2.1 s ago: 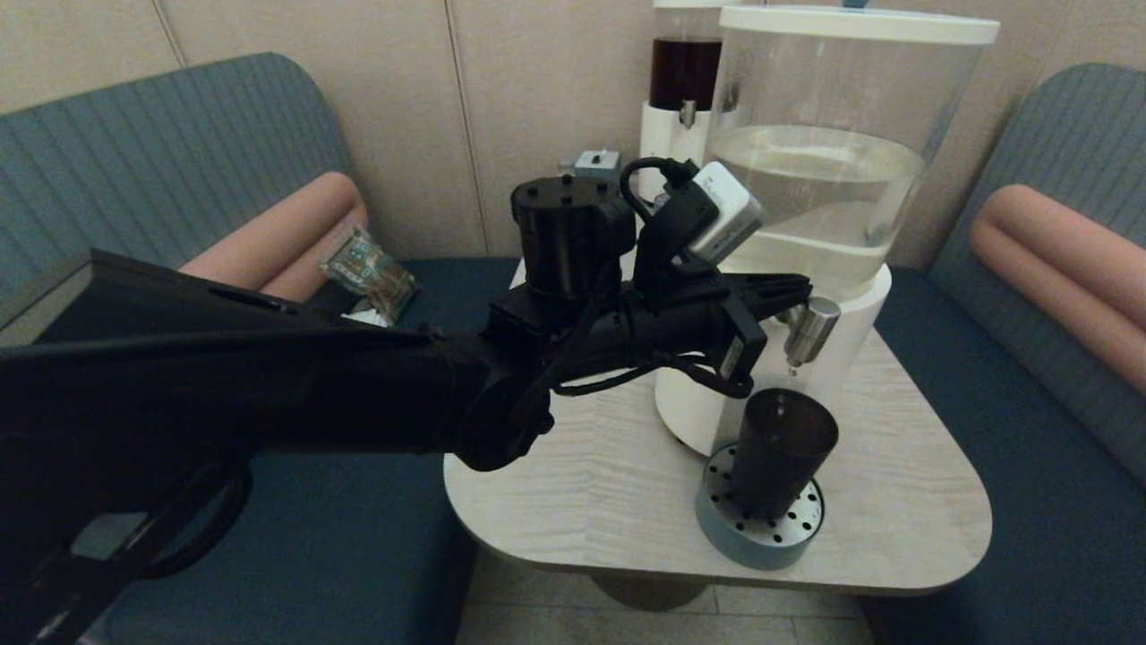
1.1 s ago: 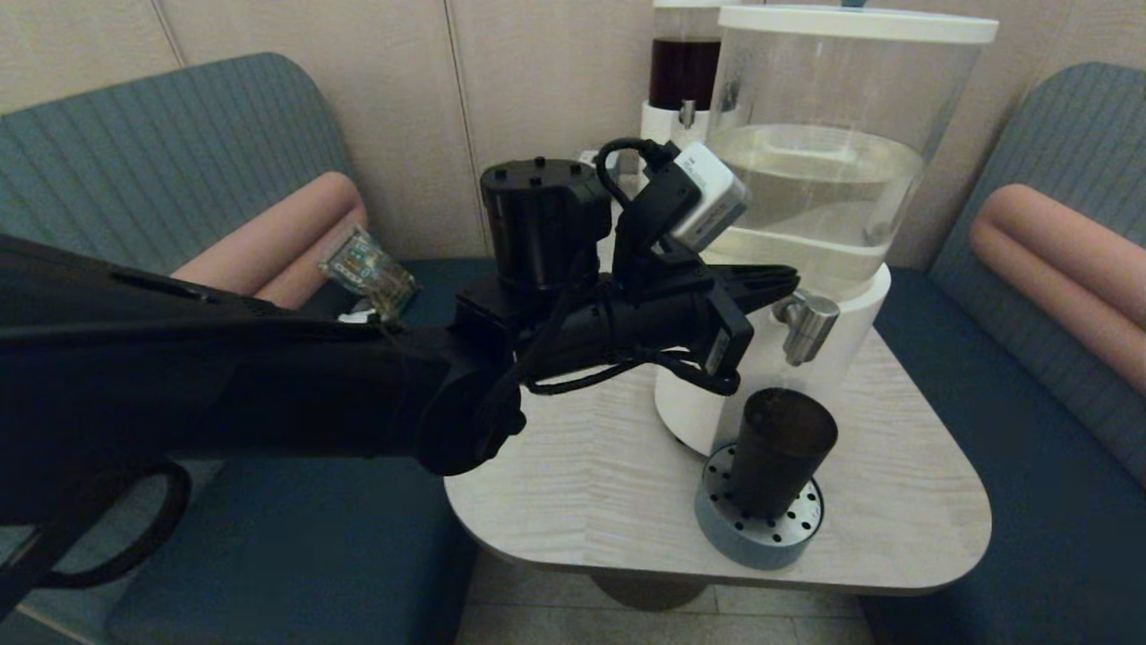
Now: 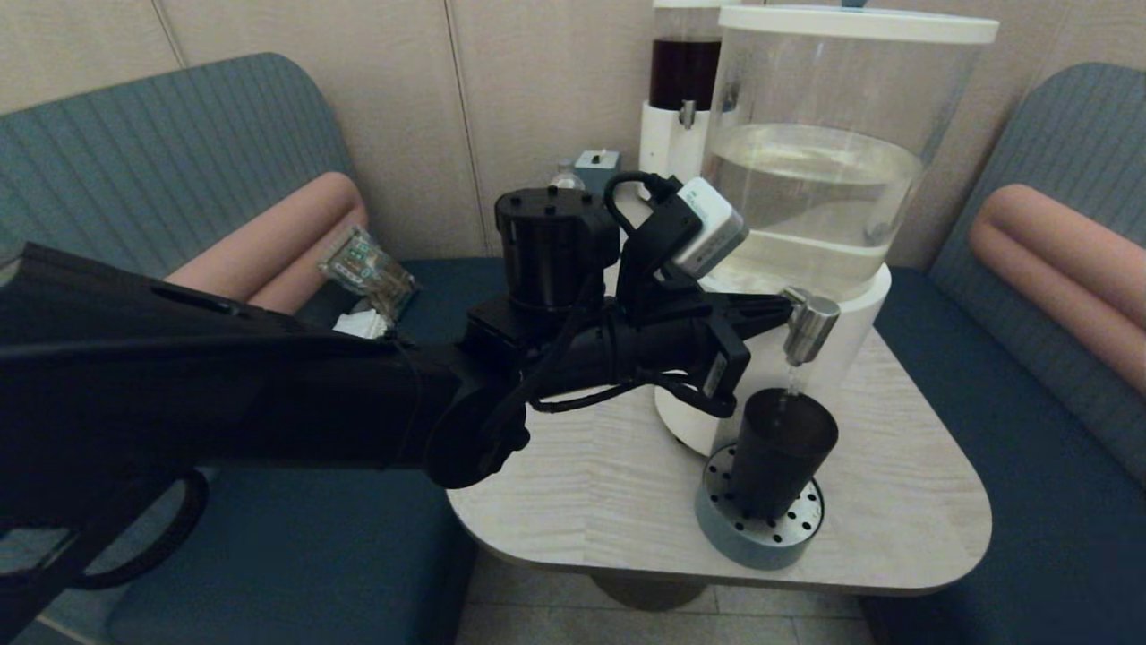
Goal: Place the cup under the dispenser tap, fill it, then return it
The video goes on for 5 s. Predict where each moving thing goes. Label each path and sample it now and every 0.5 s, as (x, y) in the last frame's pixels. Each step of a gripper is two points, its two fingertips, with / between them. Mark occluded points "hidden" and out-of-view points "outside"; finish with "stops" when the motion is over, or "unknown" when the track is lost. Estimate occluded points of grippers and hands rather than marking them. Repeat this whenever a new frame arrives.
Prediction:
robot's left gripper: (781, 300)/(783, 301) (787, 294)/(789, 295) (794, 293)/(796, 294) (806, 287)/(808, 288) (813, 294)/(815, 295) (803, 301)/(804, 303) (794, 292)/(796, 294) (794, 296)/(795, 297) (806, 285)/(807, 286) (812, 296)/(813, 297) (825, 292)/(826, 294)

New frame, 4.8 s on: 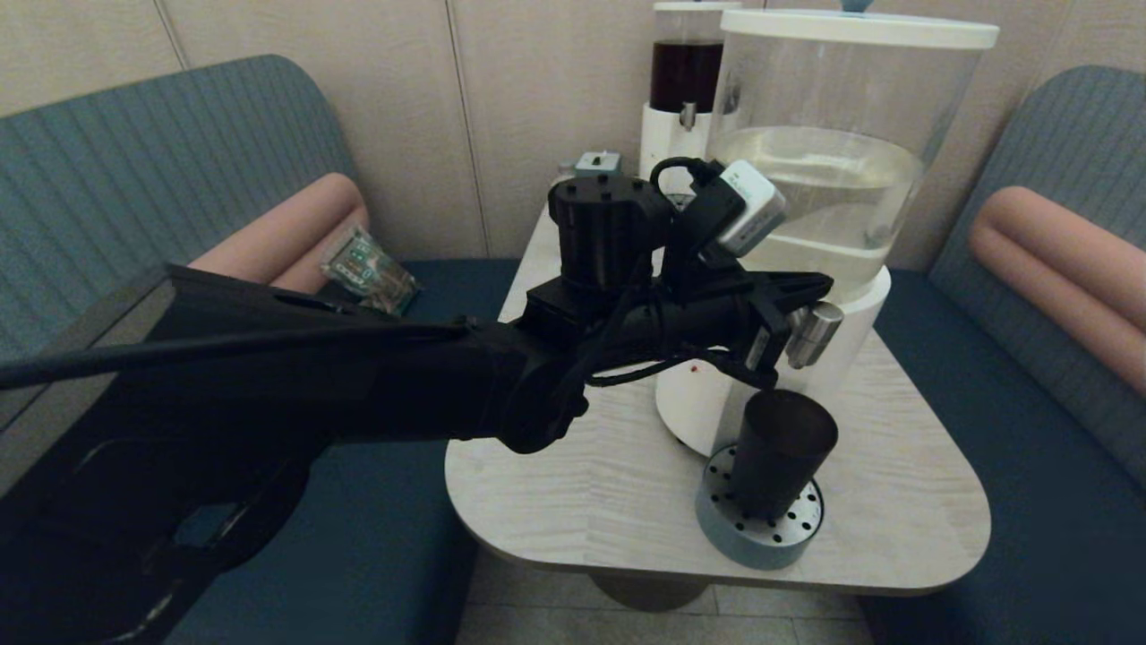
robot's left gripper: (816, 295)/(818, 297) (850, 284)/(852, 286) (884, 255)/(886, 257) (855, 227)/(857, 229) (767, 257)/(768, 258) (708, 341)/(709, 342) (638, 423)/(639, 424) (629, 432)/(659, 466) (665, 426)/(713, 499) (683, 412)/(737, 490) (702, 413)/(755, 495)

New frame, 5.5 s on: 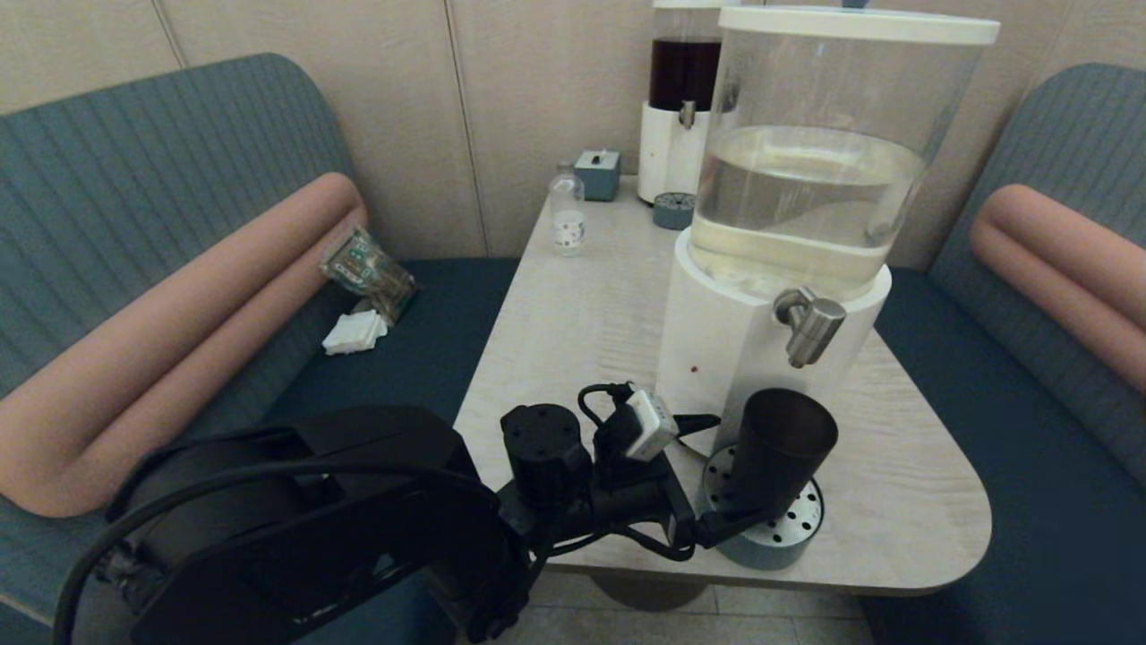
dark plastic cup: (781, 451) (781, 451) (781, 451) (785, 458) (778, 466) (724, 447) (641, 409) (568, 366) (550, 345) (550, 350) (542, 351)
robot's left gripper: (715, 415)/(769, 498) (736, 415)/(791, 501) (754, 419)/(809, 507) (767, 432)/(803, 489) (766, 441)/(798, 493) (726, 436)/(761, 488) (637, 400)/(670, 443) (559, 352)/(590, 382) (547, 329)/(576, 351) (542, 340)/(570, 359) (536, 341)/(563, 358)

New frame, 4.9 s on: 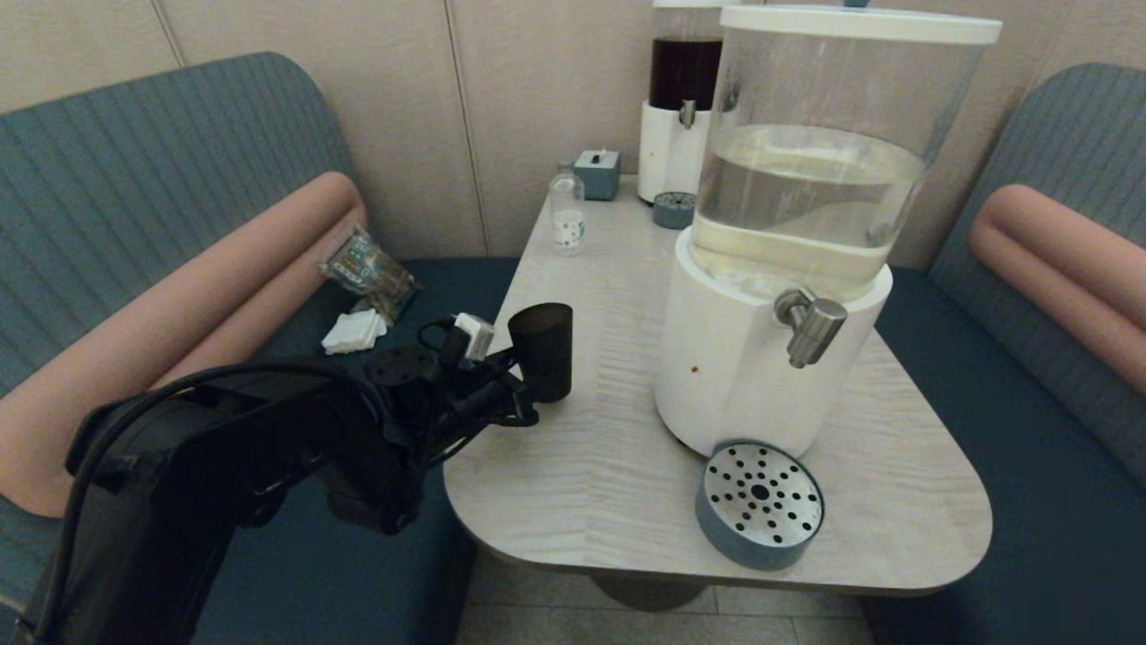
robot's left gripper: (536, 341)/(564, 358) (535, 341)/(563, 358) (531, 342)/(568, 365) (527, 343)/(571, 372) (511, 375)/(560, 415) (469, 381)/(515, 436) (303, 366)/(305, 368) outside outside outside outside

